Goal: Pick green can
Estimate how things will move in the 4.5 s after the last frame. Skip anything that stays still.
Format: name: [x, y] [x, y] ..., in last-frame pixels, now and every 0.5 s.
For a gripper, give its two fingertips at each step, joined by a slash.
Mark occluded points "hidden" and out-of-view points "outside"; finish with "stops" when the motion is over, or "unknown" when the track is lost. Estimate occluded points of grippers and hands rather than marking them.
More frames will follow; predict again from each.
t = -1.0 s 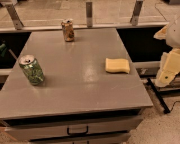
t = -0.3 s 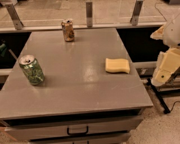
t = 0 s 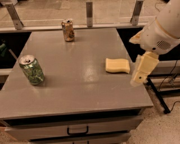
green soda can: [32, 70] [32, 70] [32, 70] [32, 70] [32, 70] [32, 71] [31, 71] [33, 69] [39, 63] [54, 52]
robot gripper: [134, 84]/[130, 41] [105, 83]/[101, 41] [88, 82]/[84, 40] [76, 81]/[72, 41] [57, 81]/[53, 42] [46, 81]/[45, 49] [34, 80]/[37, 56] [29, 77]/[34, 59] [35, 69]/[40, 53] [49, 58]/[55, 43]

